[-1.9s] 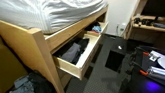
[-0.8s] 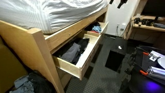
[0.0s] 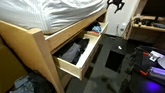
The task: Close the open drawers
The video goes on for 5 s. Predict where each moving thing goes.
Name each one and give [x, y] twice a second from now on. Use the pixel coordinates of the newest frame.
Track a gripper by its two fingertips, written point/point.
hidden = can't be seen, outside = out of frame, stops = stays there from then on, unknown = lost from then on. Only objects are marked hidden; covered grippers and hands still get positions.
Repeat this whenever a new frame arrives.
wooden drawer with blue and red clothes: [95, 29] [95, 29] [95, 29] [95, 29] [95, 29] [95, 29] [95, 29] [95, 29] [94, 29] [93, 29] [91, 28]
gripper: [114, 13]/[107, 9] [117, 14]/[110, 11] [113, 17]/[107, 14] [111, 23]/[107, 19] [112, 24]/[107, 22] [112, 31]/[107, 30] [112, 31]/[107, 30] [115, 35]/[109, 35] [114, 35]/[108, 36] [107, 37]/[102, 35] [103, 36]/[98, 33]

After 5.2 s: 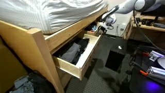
wooden drawer with blue and red clothes: [90, 28] [90, 28] [87, 28] [83, 27] stops
gripper: [102, 35]/[98, 32] [102, 35]/[98, 32] [99, 36]/[94, 33] [93, 36]/[89, 33] [95, 35]/[90, 32] [98, 28]/[93, 26] [98, 29]/[93, 27] [101, 28]/[96, 27] [105, 26]/[99, 26] [107, 26]/[101, 25] [112, 30]/[106, 31]

